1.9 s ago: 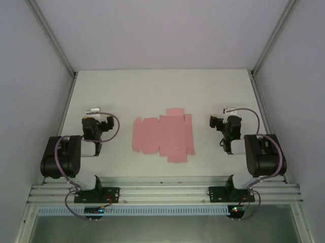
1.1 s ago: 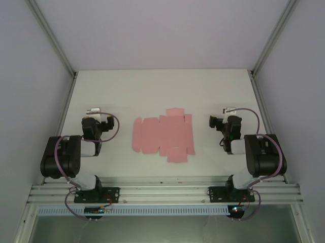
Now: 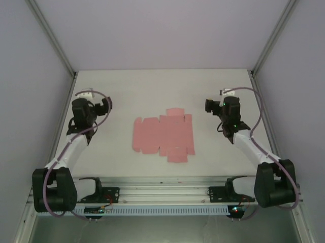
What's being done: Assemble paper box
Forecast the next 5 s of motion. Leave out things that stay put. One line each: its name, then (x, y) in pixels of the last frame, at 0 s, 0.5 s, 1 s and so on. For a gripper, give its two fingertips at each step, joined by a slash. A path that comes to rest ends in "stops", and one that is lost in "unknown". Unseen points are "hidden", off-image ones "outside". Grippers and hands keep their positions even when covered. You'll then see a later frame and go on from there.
pink paper box: (164, 135) (164, 135) (163, 134) (163, 132) (164, 126) (168, 119) (170, 115) (170, 112) (171, 129) (173, 132) (171, 133)
robot's left gripper: (89, 100)/(107, 96) (117, 121)/(131, 117) (128, 132)/(141, 127) (141, 130)/(146, 127) (146, 121)/(146, 121) (150, 119)/(150, 119) (148, 118)/(148, 118) (141, 114)/(147, 118) (120, 122)/(136, 121) (117, 121)/(133, 120) (120, 120)/(136, 117)
robot's right gripper: (210, 99)/(228, 99) (181, 122)/(191, 121) (178, 133)/(184, 133) (177, 131)/(182, 132) (182, 122)/(191, 123) (197, 121)/(205, 119) (197, 121)/(199, 120) (199, 120)/(199, 120) (195, 127)/(195, 127) (181, 110)/(181, 110) (171, 112)/(171, 111)

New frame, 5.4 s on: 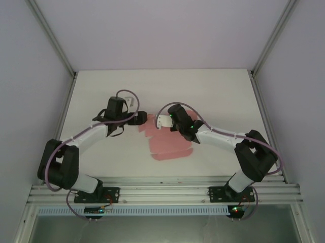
robot's left gripper: (131, 114)/(146, 114) (141, 112)/(155, 114) (136, 113)/(151, 113) (116, 125)/(130, 121) (131, 125)/(142, 122) (141, 120)/(152, 121) (135, 119)/(151, 121) (108, 118)/(124, 114) (116, 118)/(131, 115) (133, 117)/(146, 119) (138, 122)/(150, 126)
robot's right gripper: (170, 113)/(170, 113) (172, 114)/(172, 114) (174, 114)/(174, 114) (177, 114)/(177, 114) (176, 114)/(176, 113) (176, 114)/(177, 113) (177, 113)/(177, 113) (171, 115)/(171, 115) (168, 117)/(168, 117) (169, 118)/(169, 118) (169, 120)/(169, 120)

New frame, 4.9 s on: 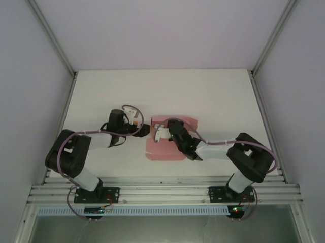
pink paper box: (169, 137) (170, 138) (170, 139) (168, 139) (165, 140) (164, 142) (164, 142) (164, 141) (163, 136) (162, 133) (162, 131)
robot's left gripper: (139, 121)/(151, 125) (143, 126)/(151, 129) (152, 123)/(158, 127) (156, 122)/(159, 124) (155, 120)/(155, 121) (157, 122)/(157, 122) (156, 123)/(159, 125) (155, 123)/(158, 124) (155, 121)/(155, 121) (150, 114)/(150, 114) (150, 116)/(150, 116)
robot's right gripper: (169, 120)/(169, 119) (170, 121)/(170, 120) (170, 122)/(170, 122) (170, 123)/(170, 123) (168, 124)/(168, 124) (169, 130)/(176, 119) (168, 117)/(178, 109) (166, 122)/(174, 115) (168, 119)/(179, 112) (183, 115)/(200, 107) (174, 113)/(190, 106)

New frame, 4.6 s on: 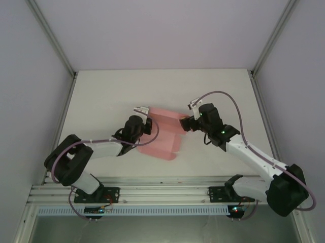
pink paper box: (162, 133) (163, 131) (162, 128) (162, 126) (161, 126) (158, 126) (158, 128) (159, 130) (157, 131) stops
robot's left gripper: (150, 115)/(150, 115) (150, 116)/(150, 116) (145, 111)/(145, 111) (145, 111)/(145, 111) (146, 112)/(146, 112) (142, 112)/(142, 112) (145, 114)/(145, 114) (145, 113)/(145, 113) (145, 114)/(145, 114) (141, 115)/(141, 115) (142, 114)/(142, 114)
robot's right gripper: (183, 117)/(199, 109) (174, 112)/(190, 106) (186, 119)/(204, 115) (188, 125)/(205, 122) (179, 118)/(196, 113) (176, 116)/(192, 109) (182, 117)/(201, 112) (206, 111)/(223, 111) (175, 122)/(185, 116) (171, 120)/(183, 114) (176, 120)/(186, 114)

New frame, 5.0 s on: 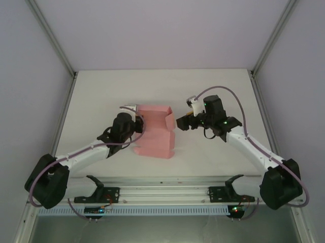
pink paper box: (154, 131) (151, 131) (151, 132) (153, 132) (157, 128) (160, 126) (160, 127) (158, 127) (153, 130) (152, 133) (151, 135)
robot's left gripper: (142, 114)/(142, 114) (138, 114)/(139, 114) (137, 116)/(138, 116) (140, 116)/(141, 116) (139, 115)/(140, 115) (141, 114)/(141, 114) (141, 117)/(142, 116) (140, 114)/(140, 114) (142, 112)/(143, 112) (154, 117)/(154, 117) (157, 116)/(159, 125)
robot's right gripper: (176, 120)/(186, 114) (164, 119)/(172, 112) (166, 121)/(173, 116) (164, 121)/(172, 115) (166, 107)/(167, 107) (171, 105)/(172, 105) (169, 108)/(176, 108) (164, 109)/(177, 104) (189, 110)/(206, 110) (200, 123)/(217, 126) (203, 126)/(219, 130)

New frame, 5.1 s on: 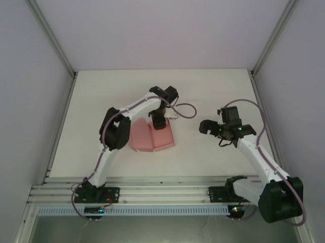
pink paper box: (151, 135) (153, 133) (155, 129) (164, 120) (165, 122) (163, 119) (165, 119) (162, 124) (157, 128) (161, 125) (167, 124)
robot's left gripper: (157, 115)/(159, 126) (159, 114)/(160, 123) (159, 115)/(159, 116) (161, 96)/(161, 96) (158, 100)/(158, 100) (158, 97)/(158, 97) (157, 96)/(157, 96) (158, 103)/(158, 103) (152, 112)/(153, 113) (155, 104)/(155, 104) (158, 105)/(158, 105)
robot's right gripper: (202, 126)/(219, 130) (201, 125)/(218, 129) (196, 127)/(213, 129) (179, 115)/(190, 118) (184, 110)/(188, 111) (183, 111)/(184, 111) (183, 109)/(184, 109) (170, 110)/(186, 114) (190, 114)/(205, 119) (179, 121)/(188, 123) (183, 118)/(183, 118)

